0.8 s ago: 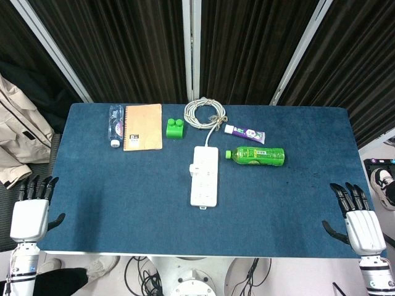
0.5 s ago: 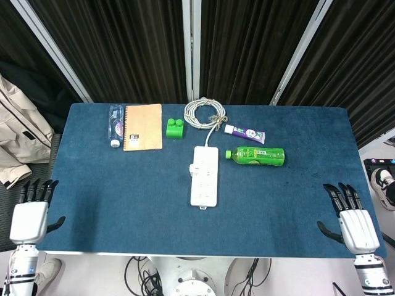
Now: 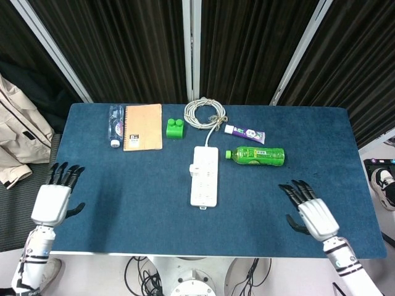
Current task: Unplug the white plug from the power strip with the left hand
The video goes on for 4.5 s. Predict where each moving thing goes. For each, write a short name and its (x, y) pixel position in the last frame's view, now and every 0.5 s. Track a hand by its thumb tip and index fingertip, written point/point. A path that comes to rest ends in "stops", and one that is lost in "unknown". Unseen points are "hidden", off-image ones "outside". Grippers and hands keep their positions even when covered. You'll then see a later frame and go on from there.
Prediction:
white plug: (194, 170) (194, 170) (196, 171) (197, 171) (198, 170) (199, 169) (199, 168) (193, 159) (169, 161) (147, 166)
left robot hand: (84, 203)/(85, 167) (158, 181)/(172, 156) (185, 183)/(201, 162) (195, 179)/(208, 165) (198, 177)/(207, 166) (199, 176)/(207, 166) (200, 175)/(208, 165) (195, 166)/(202, 155) (167, 166)/(174, 144) (139, 167)/(147, 136)
right robot hand: (287, 215)/(279, 185) (232, 216)/(216, 192) (222, 217)/(206, 195) (220, 217)/(204, 195) (220, 217)/(204, 195) (220, 216)/(204, 195) (220, 216)/(204, 195) (222, 215)/(206, 193) (252, 207)/(240, 181) (282, 199)/(274, 170)

